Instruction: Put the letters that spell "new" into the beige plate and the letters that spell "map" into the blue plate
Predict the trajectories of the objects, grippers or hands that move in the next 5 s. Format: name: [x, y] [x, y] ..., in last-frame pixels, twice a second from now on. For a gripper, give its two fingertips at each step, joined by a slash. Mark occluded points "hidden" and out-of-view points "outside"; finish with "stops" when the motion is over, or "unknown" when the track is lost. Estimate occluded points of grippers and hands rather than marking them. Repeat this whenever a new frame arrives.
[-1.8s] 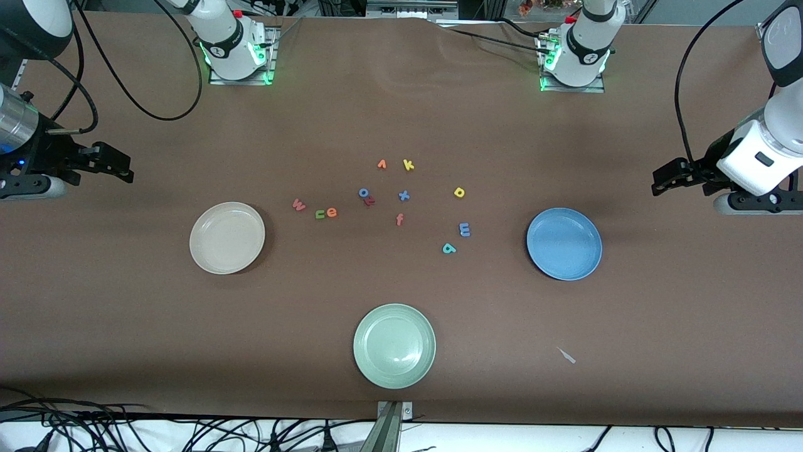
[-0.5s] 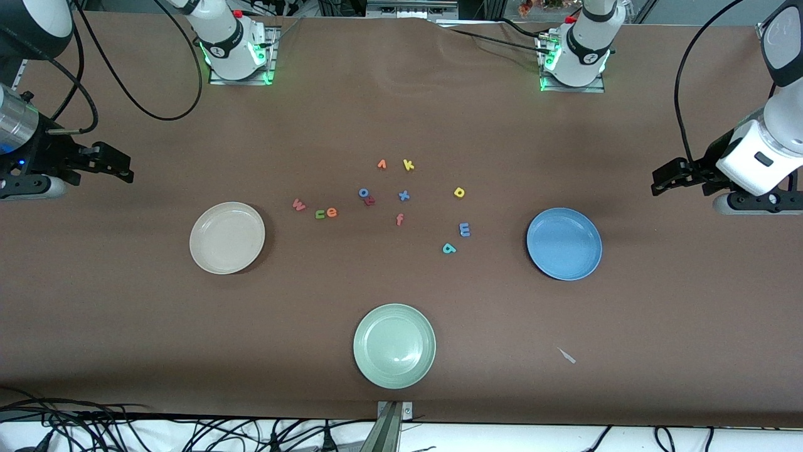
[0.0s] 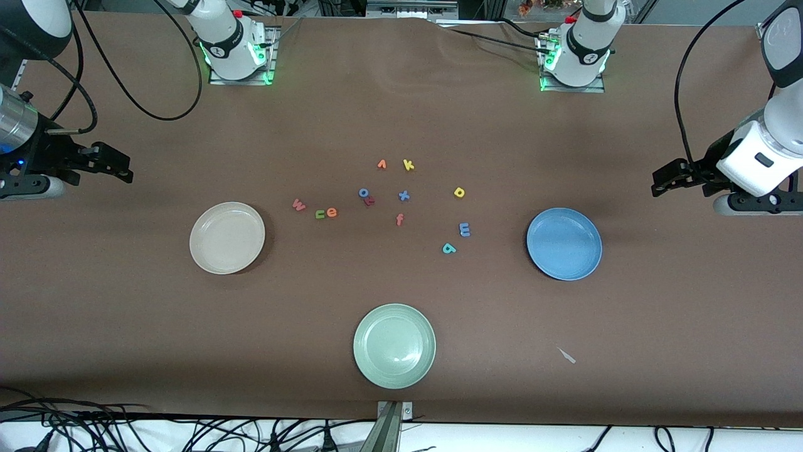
robot's left gripper: [654, 192]/[702, 192] [654, 195]/[701, 195] [649, 197]/[696, 197] [649, 197]/[696, 197] [649, 197]/[696, 197] [658, 198]/[705, 198] [658, 198]/[705, 198] [658, 198]/[705, 198] [657, 198]/[704, 198] [650, 200]/[697, 200] [639, 205]/[684, 206]

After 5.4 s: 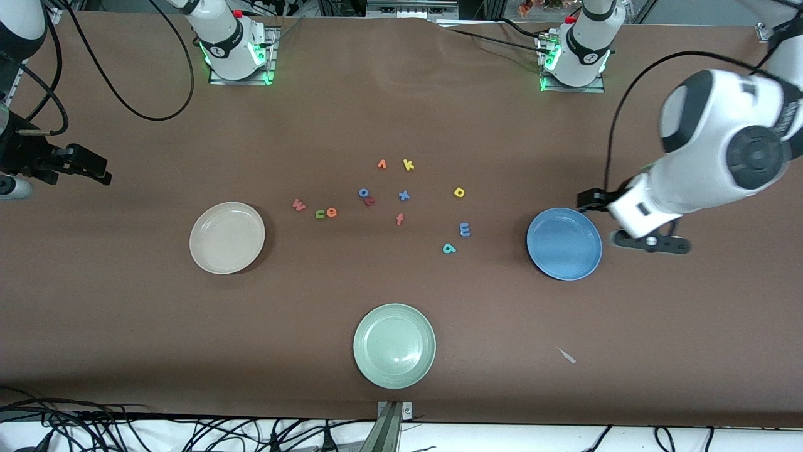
blue letter m: [464, 230] [464, 230] [464, 230] hidden hidden hidden hidden hidden hidden hidden [561, 250]
robot's left gripper: [581, 208]/[623, 214] [511, 227]/[548, 234] [475, 242]/[510, 244] [452, 242]/[484, 238] [451, 235]/[482, 230] [454, 232]/[471, 230] [472, 232]/[481, 231] [537, 247]/[547, 249] [553, 249]/[570, 252] [519, 240]/[553, 247] [483, 241]/[519, 241]
robot's right gripper: [59, 181]/[108, 181] [69, 184]/[117, 184] [122, 191]/[168, 189] [191, 212]/[233, 210] [245, 213]/[280, 217] [269, 205]/[299, 214] [280, 209]/[308, 217] [281, 204]/[309, 213] [286, 202]/[310, 210] [289, 204]/[308, 210] [294, 206]/[305, 210]

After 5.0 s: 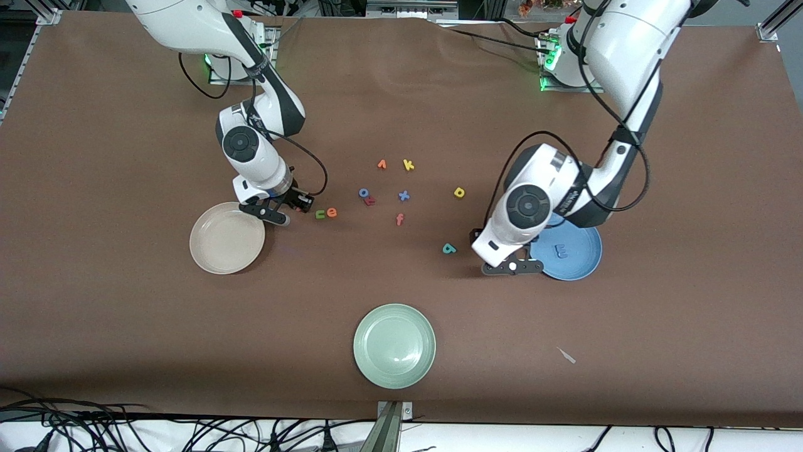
red letter w: [299, 205] hidden hidden [246, 229] hidden [246, 229] stops
robot's left gripper: [482, 241]/[518, 240] [452, 249]/[479, 236] [436, 252]/[456, 234] [435, 254]/[450, 240] [440, 256]/[453, 243] [443, 253]/[450, 246] [457, 255]/[464, 248] [518, 246]/[528, 242] [561, 244]/[571, 242] [548, 232]/[558, 231] [537, 226]/[568, 224]
robot's right gripper: [294, 206]/[305, 210] [254, 215]/[268, 218] [219, 222]/[235, 223] [237, 217]/[260, 221] [287, 213]/[309, 220] [303, 217]/[324, 225] [310, 214]/[331, 223] [315, 217]/[328, 223] [314, 219]/[324, 222] [250, 227]/[261, 229] [215, 229]/[228, 230]

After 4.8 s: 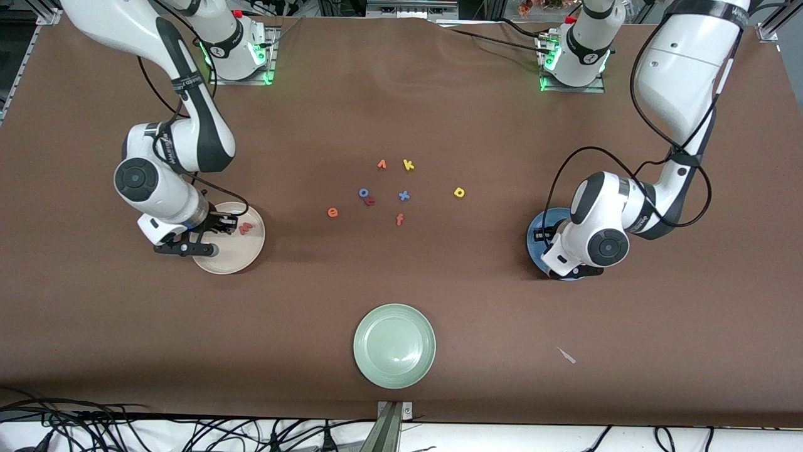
orange letter e: [333, 212] [333, 212] [333, 212] [333, 212] [322, 216] [310, 221] [292, 226] [208, 232] [213, 233] [220, 232] [221, 231]
robot's left gripper: [542, 230]/[561, 229] [506, 209]/[543, 207] [448, 182]/[481, 189] [446, 180]/[474, 193] [449, 183]/[475, 197] [452, 186]/[470, 196] [456, 191]/[466, 196] [462, 198]/[470, 203] [498, 213]/[507, 218] [545, 231]/[554, 237] [536, 233]/[558, 247]
robot's right gripper: [217, 231]/[229, 232] [215, 228]/[233, 229] [273, 216]/[292, 222] [325, 208]/[346, 217] [326, 208]/[346, 217] [329, 214]/[338, 218] [288, 224]/[299, 226] [195, 231]/[206, 231] [197, 228]/[213, 228] [186, 230]/[222, 231] [140, 209]/[184, 209]

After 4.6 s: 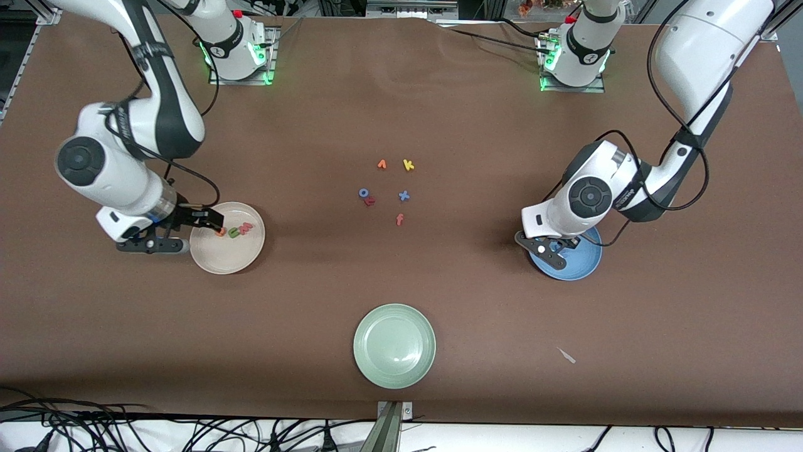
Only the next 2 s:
robot's left gripper: [541, 232]/[550, 238] [542, 235]/[571, 253] [561, 219]/[606, 239] [626, 192]/[678, 202] [646, 170]/[698, 177]
robot's right gripper: [181, 228]/[218, 229] [126, 196]/[172, 196] [110, 184]/[159, 181] [105, 185]/[155, 182] [104, 186]/[154, 183]

